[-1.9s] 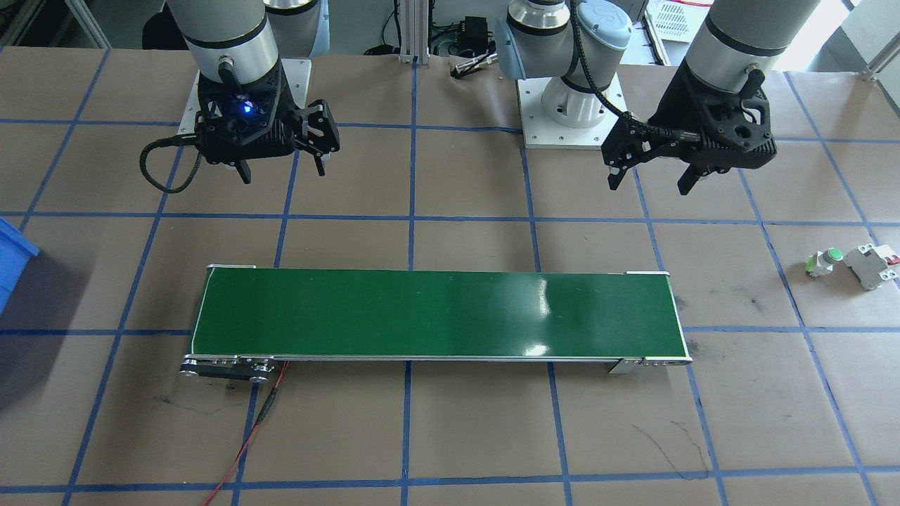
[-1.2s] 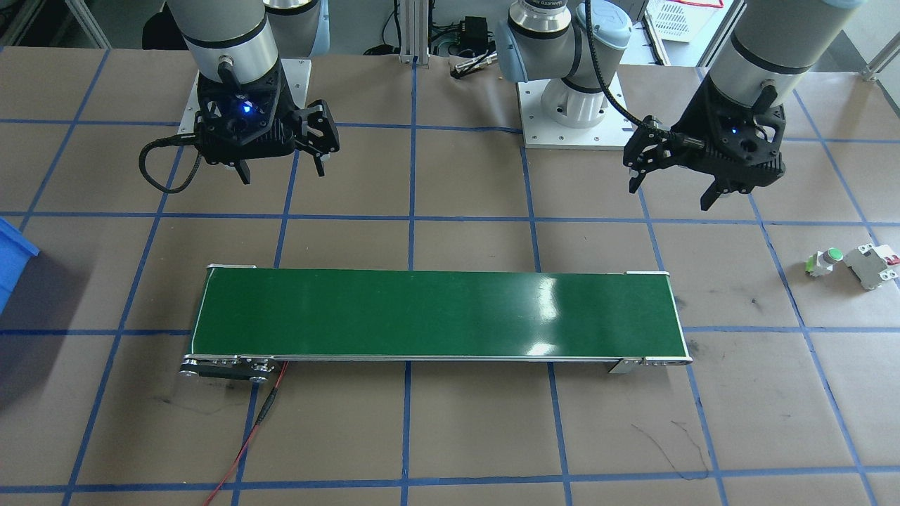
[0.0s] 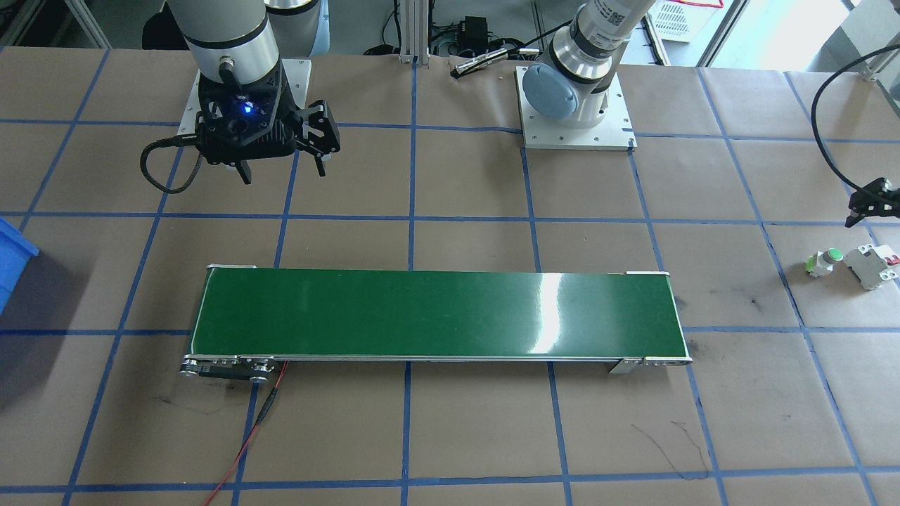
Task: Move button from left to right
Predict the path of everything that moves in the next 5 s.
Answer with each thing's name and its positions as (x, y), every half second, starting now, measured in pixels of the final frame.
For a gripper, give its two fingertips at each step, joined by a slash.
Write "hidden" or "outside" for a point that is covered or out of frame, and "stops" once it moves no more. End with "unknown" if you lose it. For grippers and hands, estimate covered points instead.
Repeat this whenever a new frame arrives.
green-capped push button: (823, 261) (823, 261) (823, 261) (823, 261) (823, 261) (819, 258) (811, 251) (804, 244) (764, 261) (718, 282) (672, 303)
robot's left gripper: outside/(851, 222) (874, 260)/(828, 239) (866, 259)/(822, 238) (854, 264)/(813, 243) (830, 265)/(817, 259) (823, 263)/(823, 263) (837, 252)/(837, 252) (810, 240)/(810, 240) (759, 263)/(759, 263) (712, 282)/(712, 282) (677, 302)/(677, 302)

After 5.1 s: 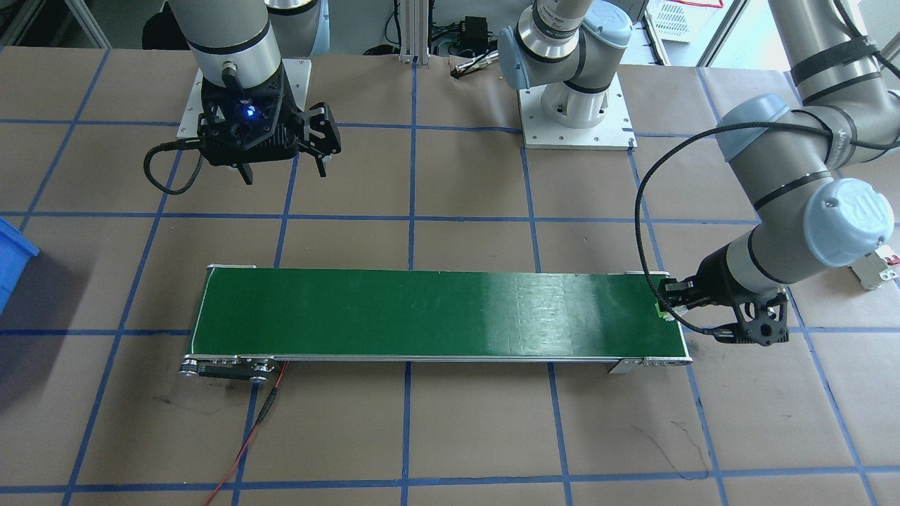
green-capped push button: (667, 305) (649, 309) (631, 313) (612, 316) (593, 316) (562, 316) (529, 316) (498, 315) (468, 315) (440, 315) (409, 315)
robot's left gripper: (673, 305)/(673, 305) (686, 314)/(640, 315) (683, 303)/(631, 304) (662, 251)/(604, 252) (669, 204)/(605, 204) (672, 201)/(608, 201) (673, 203)/(609, 203) (676, 200)/(611, 200) (677, 202)/(613, 202) (684, 211)/(619, 212) (686, 209)/(621, 211)
robot's right gripper: (322, 172)/(253, 179) (322, 172)/(253, 180) (322, 173)/(254, 180) (323, 173)/(254, 181) (322, 173)/(254, 180) (311, 186)/(242, 194) (270, 250)/(208, 261) (302, 279)/(249, 292) (322, 291)/(271, 294) (353, 294)/(301, 294) (377, 304)/(320, 302)

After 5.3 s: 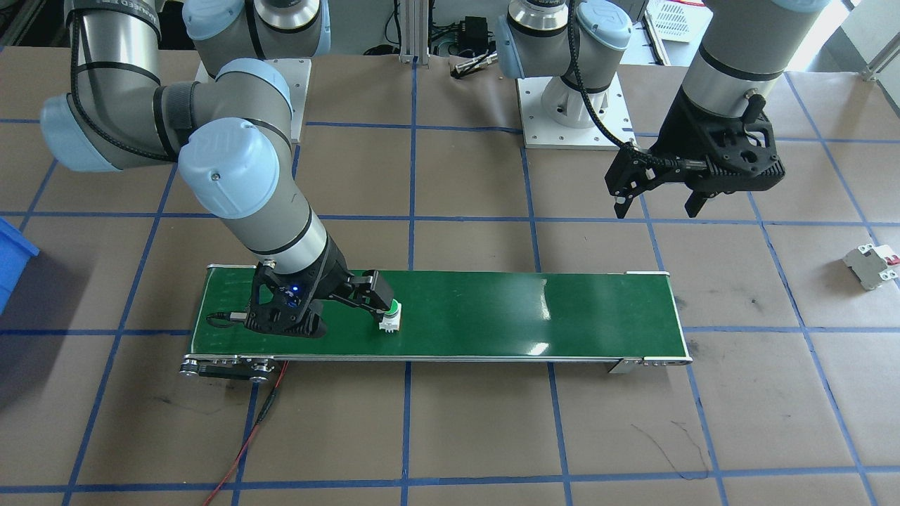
green-capped push button: (390, 315) (354, 317) hidden hidden hidden hidden hidden hidden hidden hidden hidden
robot's left gripper: (687, 210)/(622, 211) (687, 201)/(622, 202) (685, 204)/(619, 205) (679, 205)/(614, 205) (677, 205)/(612, 204) (675, 206)/(610, 206) (674, 206)/(609, 205) (672, 207)/(608, 207) (672, 203)/(607, 203) (672, 196)/(607, 195) (663, 191)/(600, 190)
robot's right gripper: (381, 318)/(322, 313) (379, 325)/(321, 321) (331, 325)/(327, 325) (318, 322)/(318, 322) (219, 345)/(219, 345) (46, 327)/(46, 327) outside outside outside outside outside

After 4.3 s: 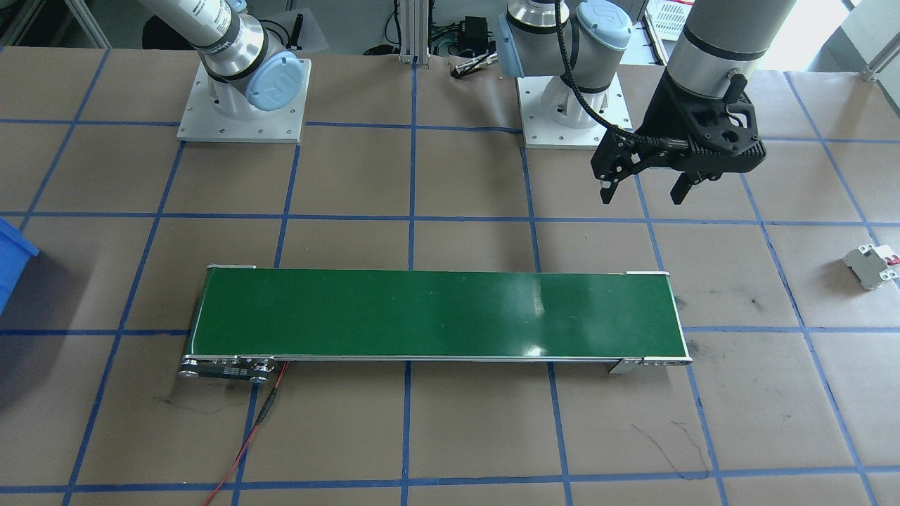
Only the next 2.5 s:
robot's left gripper: (672, 199)/(607, 198) (668, 192)/(604, 191) (653, 191)/(592, 190) (649, 186)/(589, 186) (647, 178)/(587, 177) (650, 185)/(591, 185)
robot's right gripper: outside outside outside outside (30, 135)/outside (244, 142)/(164, 158)

